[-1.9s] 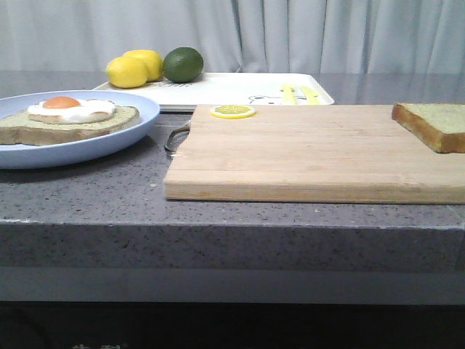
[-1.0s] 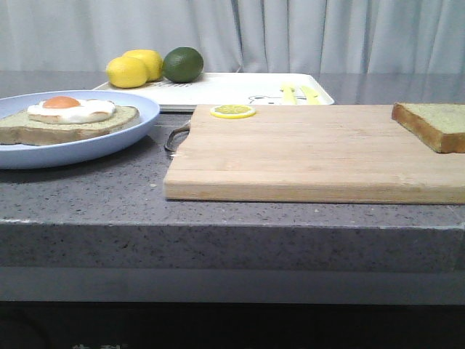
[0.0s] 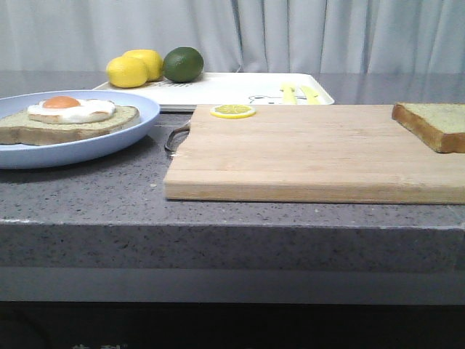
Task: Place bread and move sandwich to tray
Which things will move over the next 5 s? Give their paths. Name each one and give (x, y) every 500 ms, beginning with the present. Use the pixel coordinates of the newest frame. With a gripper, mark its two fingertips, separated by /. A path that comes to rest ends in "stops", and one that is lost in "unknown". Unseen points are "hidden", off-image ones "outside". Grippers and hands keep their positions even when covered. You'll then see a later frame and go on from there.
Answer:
plain bread slice: (438, 126) (438, 126) (438, 126) (438, 126) (438, 126) (438, 126) (435, 125) (432, 118) (438, 101) hidden (80, 38)

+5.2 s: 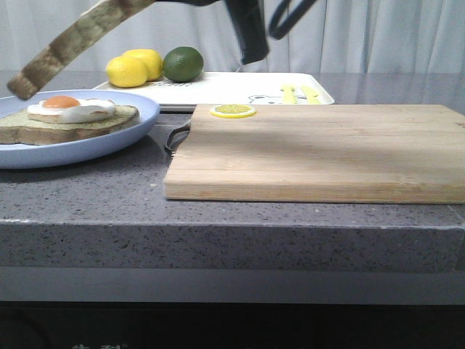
plain bread slice: (80, 38) (41, 45) (48, 67) (48, 76) (51, 82) (58, 88) (68, 93) stops
robot's right gripper: outside (98, 6)/(103, 16) (107, 31)/(111, 40) (103, 40)/(109, 53) (90, 25)/(111, 66) (99, 46)/(128, 82) (170, 15)/(207, 42) outside outside outside outside

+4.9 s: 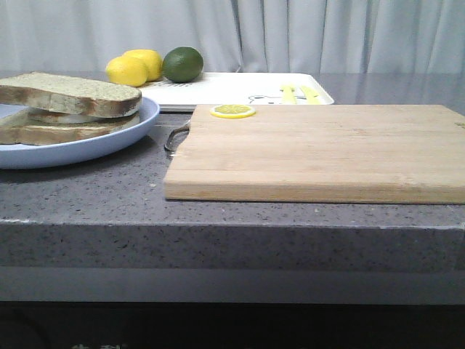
plain bread slice: (70, 95) (70, 95) (70, 95) (70, 95) (75, 91) (83, 84) (119, 69) (161, 52) (169, 62) stops
blue plate: (68, 132) (68, 132) (68, 132) (68, 132) (72, 130) (79, 127) (113, 106) (152, 81) (158, 87) stops
bread slice with fried egg: (68, 123) (68, 123) (68, 123) (68, 123) (71, 121) (77, 118) (114, 99) (158, 75) (167, 79) stops
robot's left gripper: outside outside outside outside outside outside (26, 30)/(28, 29) (85, 72)/(87, 71) (90, 76)/(96, 70) (79, 40)/(95, 24) outside

